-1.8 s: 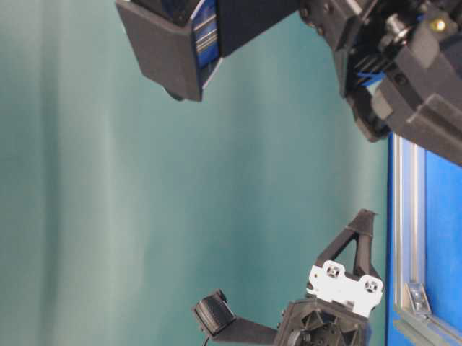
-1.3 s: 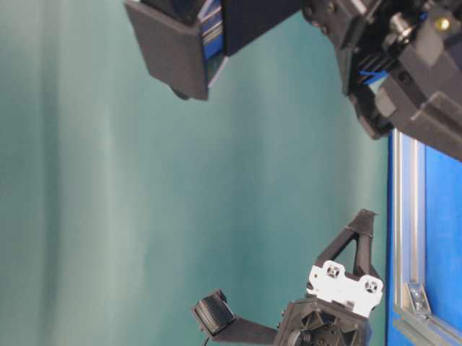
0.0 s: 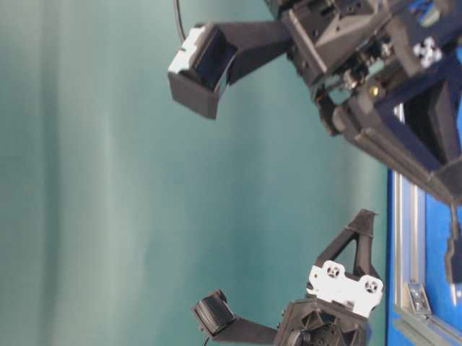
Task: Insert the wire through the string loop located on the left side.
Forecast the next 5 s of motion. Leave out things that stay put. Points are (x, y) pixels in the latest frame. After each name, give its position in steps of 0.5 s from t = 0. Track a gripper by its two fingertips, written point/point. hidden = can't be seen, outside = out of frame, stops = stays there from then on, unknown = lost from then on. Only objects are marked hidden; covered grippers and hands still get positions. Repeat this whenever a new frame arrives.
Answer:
left gripper: (370, 211)/(367, 210) (370, 211)/(367, 210) (370, 211)/(367, 210) (370, 211)/(367, 210) (370, 212)/(367, 210) (370, 213)/(367, 212) (370, 213)/(367, 212) (370, 213)/(367, 212) (370, 213)/(367, 212) (372, 217)/(368, 216) (376, 265)/(372, 263)

